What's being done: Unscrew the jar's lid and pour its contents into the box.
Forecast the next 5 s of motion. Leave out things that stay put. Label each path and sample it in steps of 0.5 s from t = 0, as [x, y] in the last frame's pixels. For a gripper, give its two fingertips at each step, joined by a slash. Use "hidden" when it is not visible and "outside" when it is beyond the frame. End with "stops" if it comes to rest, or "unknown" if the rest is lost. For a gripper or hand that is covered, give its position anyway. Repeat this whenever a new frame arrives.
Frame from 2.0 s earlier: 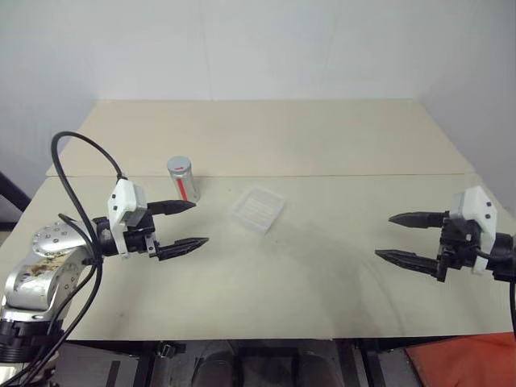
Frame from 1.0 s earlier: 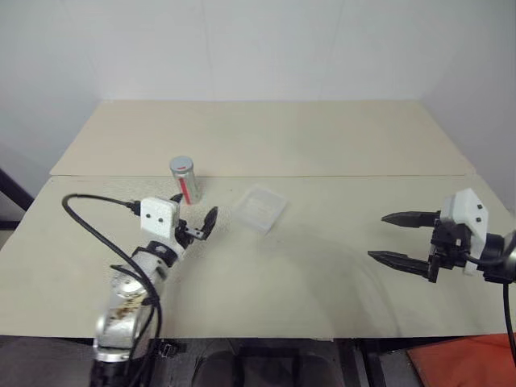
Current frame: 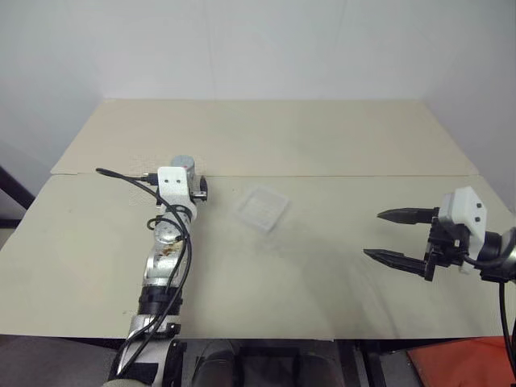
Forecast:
silver jar with red stripe: [185, 183] [185, 183] hidden [193, 177] [195, 166] [249, 193] [251, 197] [254, 201] [249, 203] [236, 195] [238, 182]
gray lid with red mark: [181, 164] [181, 164] [183, 163] [191, 159] [190, 143] [246, 171] [249, 174] [252, 178] [248, 179] [234, 170] [235, 160]
left gripper: [161, 175]/[202, 175] [165, 169]/[206, 170] [168, 164]/[208, 164] [181, 161]/[203, 163] [210, 151]/[219, 164] [266, 180]/[269, 197] [267, 186]/[271, 203] [269, 192]/[273, 209] [266, 194]/[268, 212] [259, 181]/[256, 201] [254, 169]/[258, 185]
right gripper: [377, 215]/[363, 250] [377, 216]/[362, 252] [376, 216]/[361, 252] [374, 211]/[358, 247] [347, 177]/[335, 214] [277, 147]/[263, 179] [263, 155]/[253, 185] [248, 163]/[243, 192] [243, 168]/[246, 199] [249, 161]/[251, 198] [252, 135]/[233, 166]

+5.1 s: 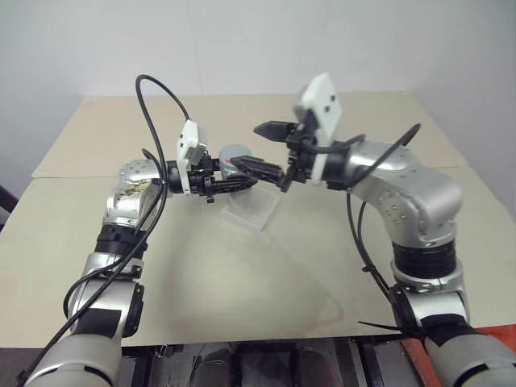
silver jar with red stripe: [239, 179] [235, 182] [229, 187] [225, 189] [233, 184] [239, 183] [237, 183] stops
gray lid with red mark: [235, 158] [232, 162] [225, 165] [222, 166] [230, 162] [237, 161] [234, 161] stops
left gripper: [253, 166]/[258, 181] [251, 169]/[255, 185] [246, 172]/[248, 190] [243, 174]/[245, 193] [251, 170]/[253, 188] [257, 169]/[259, 186] [255, 169]/[257, 187] stops
right gripper: [253, 130]/[229, 160] [264, 132]/[240, 161] [281, 132]/[258, 160] [291, 134]/[269, 162] [260, 137]/[240, 171] [235, 133]/[213, 165] [244, 134]/[223, 165] [268, 137]/[250, 165] [266, 139]/[252, 167] [245, 140]/[233, 169] [225, 142]/[213, 172]

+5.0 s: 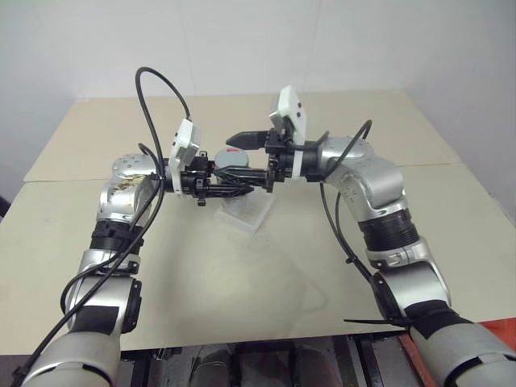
right gripper: [225, 142]/[213, 172] [238, 142]/[226, 173] [253, 145]/[243, 176] [249, 146]/[237, 177] [233, 143]/[219, 174] [231, 147]/[217, 177] [231, 148]/[217, 178] [229, 148]/[216, 177] stops

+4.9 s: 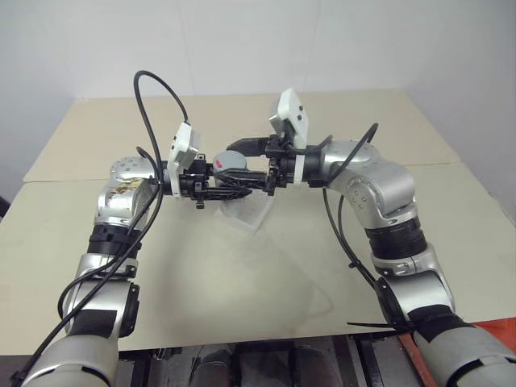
silver jar with red stripe: [231, 186] [231, 189] [229, 195] [234, 197] [233, 200] [231, 201] [230, 200] [229, 200] [229, 202] [229, 210] [209, 168]
gray lid with red mark: [230, 163] [229, 165] [227, 171] [232, 173] [232, 176] [229, 178] [228, 176] [227, 175] [230, 166] [242, 143] [326, 186]
left gripper: [250, 173]/[252, 192] [249, 175]/[252, 193] [247, 181]/[250, 199] [251, 185]/[254, 204] [250, 188]/[253, 206] [248, 189]/[251, 207] [248, 187]/[250, 204] [247, 186]/[249, 204] [246, 189]/[248, 207] [247, 198]/[248, 216] [224, 154]/[230, 172]
right gripper: [226, 148]/[214, 175] [224, 151]/[214, 175] [219, 157]/[212, 181] [224, 159]/[219, 185] [225, 162]/[220, 189] [227, 160]/[220, 194] [227, 157]/[218, 189] [226, 158]/[217, 187] [228, 152]/[220, 176] [240, 128]/[231, 153] [331, 177]/[314, 189]

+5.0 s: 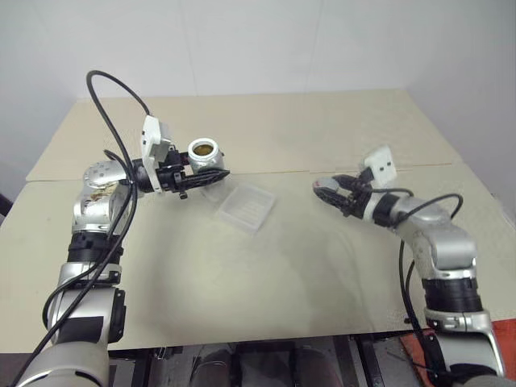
silver jar with red stripe: [209, 168] [205, 174] [212, 152] [252, 142] [264, 155] [231, 140] [198, 168] [201, 191] stops
gray lid with red mark: [326, 186] [336, 212] [341, 214] hidden [348, 216] [345, 215] [335, 214] [342, 214] stops
left gripper: [224, 154]/[230, 172] [218, 160]/[226, 176] [210, 141]/[230, 152] [261, 148]/[275, 138] [277, 166]/[285, 160] [235, 132]/[248, 122] [192, 157]/[213, 164] [196, 176]/[218, 181] [181, 180]/[211, 198] [178, 183]/[199, 212] [175, 186]/[188, 227]
right gripper: [331, 177]/[314, 189] [346, 206]/[324, 223] [340, 209]/[327, 234] [338, 189]/[327, 216] [331, 181]/[319, 205] [328, 178]/[315, 202] [330, 179]/[318, 204] [331, 178]/[318, 205] [338, 180]/[326, 208] [347, 183]/[335, 213] [356, 185]/[344, 218]

